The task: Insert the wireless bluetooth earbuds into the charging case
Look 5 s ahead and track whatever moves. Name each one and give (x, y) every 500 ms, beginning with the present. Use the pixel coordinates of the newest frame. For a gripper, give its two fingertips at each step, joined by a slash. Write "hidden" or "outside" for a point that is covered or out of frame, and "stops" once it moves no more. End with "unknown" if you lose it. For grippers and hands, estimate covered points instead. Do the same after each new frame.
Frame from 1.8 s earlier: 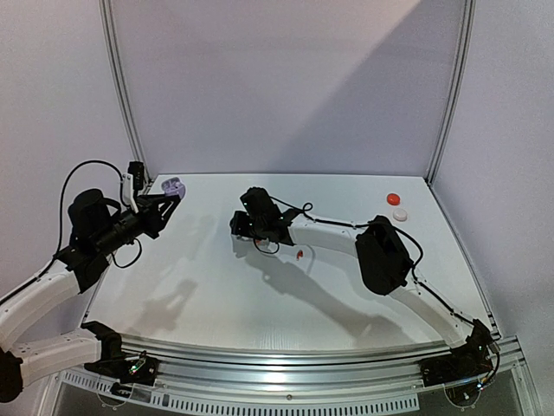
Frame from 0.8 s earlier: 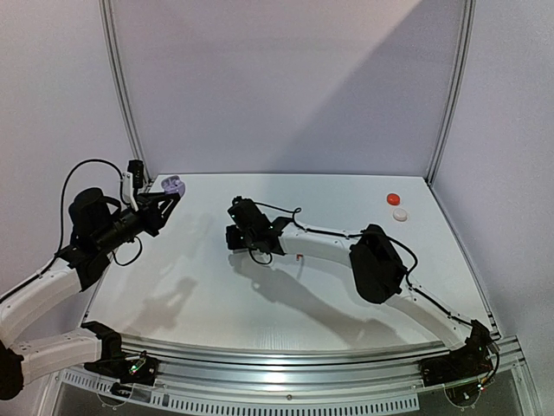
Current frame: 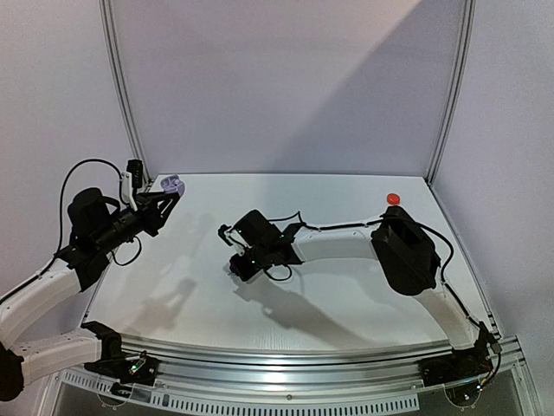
purple earbud: (229, 271) (242, 286) (244, 289) (245, 289) (245, 289) (246, 289) hidden hidden (248, 289) (248, 290) hidden
robot's right gripper: (232, 271)/(235, 269) (243, 287)/(246, 284) (227, 269)/(232, 264) (227, 285)/(232, 281) (229, 285)/(234, 283) (234, 290)/(236, 289) (243, 296)/(244, 295) (236, 287)/(242, 282) (234, 273)/(252, 265) (242, 288)/(254, 283) (245, 290)/(253, 285)

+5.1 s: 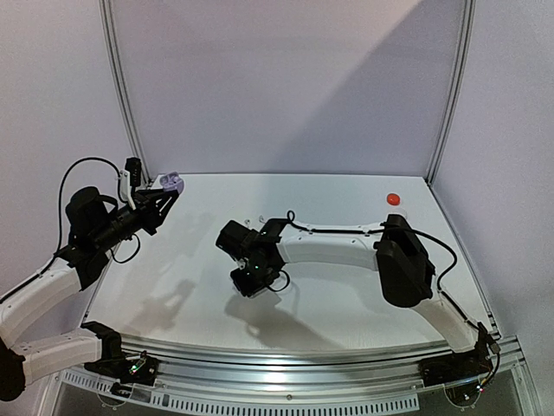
purple charging case: (171, 183) (171, 183) (171, 183) (173, 181) (177, 171) (179, 165) hidden hidden hidden hidden hidden
robot's left gripper: (172, 191)/(176, 193) (172, 191)/(176, 193) (172, 191)/(176, 193) (173, 192)/(177, 194) (180, 176)/(184, 180) (181, 164)/(186, 169) (175, 155)/(181, 159) (178, 154)/(184, 159) (179, 154)/(185, 159) (180, 157)/(186, 162) (181, 159)/(187, 164)
robot's right gripper: (245, 290)/(253, 286) (245, 289)/(251, 285) (246, 287)/(250, 285) (242, 247)/(246, 244) (209, 120)/(214, 116) (159, 143)/(163, 138) (162, 140)/(166, 135) (164, 134)/(169, 129) (167, 135)/(172, 131) (168, 144)/(173, 140) (173, 145)/(177, 140)

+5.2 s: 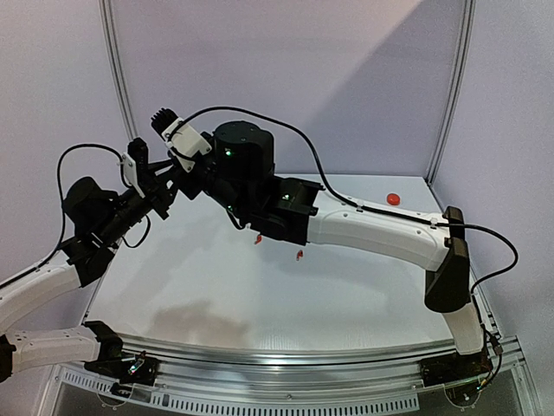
purple charging case: hidden hidden (191, 170) (200, 188) (201, 179) hidden hidden (190, 159) stops
purple earbud: hidden hidden hidden (185, 137) (192, 146) hidden hidden hidden hidden hidden hidden
robot's left gripper: (181, 160)/(187, 165) (184, 162)/(189, 167) (194, 173)/(197, 180) (202, 193)/(203, 203) (202, 183)/(205, 193) (193, 166)/(199, 170) stops
robot's right gripper: (174, 146)/(178, 141) (174, 148)/(178, 144) (163, 125)/(167, 120) (175, 124)/(179, 119) (184, 133)/(189, 128) (192, 124)/(198, 121) (180, 145)/(185, 142) (181, 142)/(186, 139) (183, 144)/(188, 142) (184, 144)/(189, 142) (184, 149)/(188, 147)

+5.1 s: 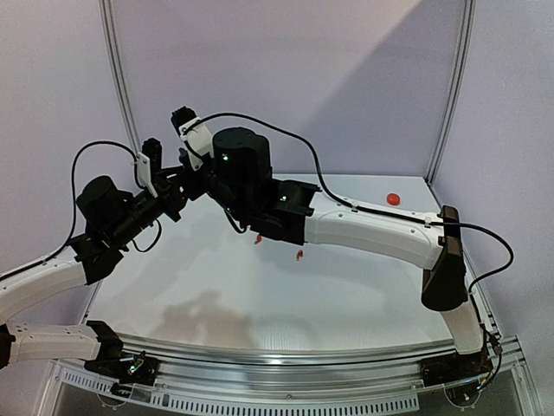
robot's right gripper: (185, 150)/(189, 147) (186, 149)/(191, 146) (188, 150)/(193, 147) (189, 151)/(193, 148) (189, 155)/(193, 151) (189, 156)/(193, 152) (188, 157)/(192, 153) (188, 157)/(192, 154) (188, 158)/(193, 154) (190, 160)/(194, 157) (193, 158)/(198, 155)

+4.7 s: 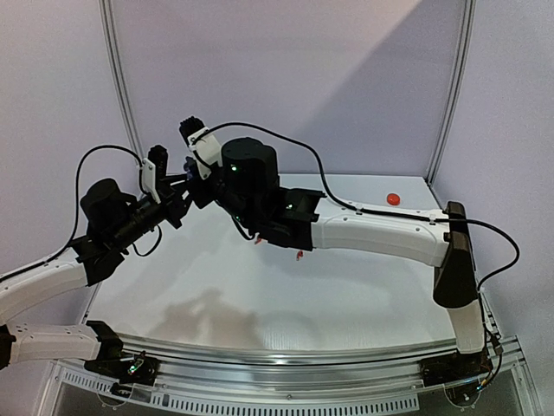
purple charging case: (195, 168) (194, 167) (193, 165) (192, 164) (188, 158) (184, 154) (185, 155) (185, 157) (186, 159) stops
robot's left gripper: (194, 175)/(200, 179) (194, 172)/(200, 176) (194, 171)/(199, 175) (192, 170)/(198, 175) (186, 161)/(193, 166) (185, 159)/(191, 164) (185, 160)/(192, 165) (186, 161)/(192, 166) (186, 162)/(193, 167) stops
robot's right gripper: (192, 159)/(196, 156) (194, 155)/(199, 152) (193, 154)/(197, 151) (192, 154)/(196, 152) (191, 141)/(196, 138) (183, 132)/(188, 129) (178, 147)/(182, 143) (182, 146)/(186, 142) (182, 148)/(187, 144) (182, 151)/(186, 148) (183, 153)/(187, 149)

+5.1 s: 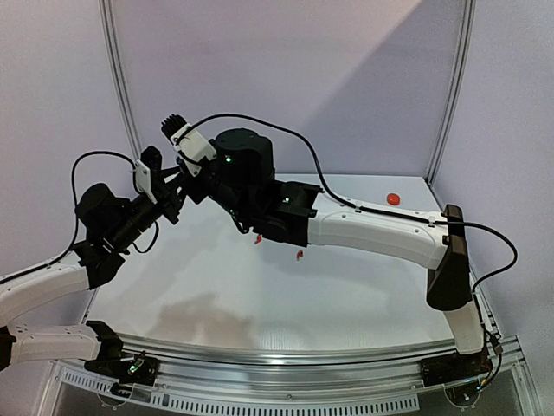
purple charging case: (187, 163) (188, 164) hidden hidden hidden (185, 169) hidden (196, 174) (197, 179) hidden hidden
robot's left gripper: (188, 166)/(194, 171) (188, 167)/(194, 172) (186, 166)/(192, 170) (186, 167)/(192, 171) (188, 168)/(194, 172) (190, 173)/(195, 176) (192, 176)/(197, 180) (195, 178)/(200, 182) (200, 184)/(205, 190) stops
robot's right gripper: (183, 153)/(187, 149) (181, 156)/(186, 151) (181, 162)/(187, 157) (181, 162)/(187, 157) (179, 164)/(187, 156) (176, 168)/(191, 154) (167, 165)/(189, 145) (185, 141)/(187, 139) (181, 165)/(190, 156) (185, 178)/(189, 173) (192, 172)/(194, 170)

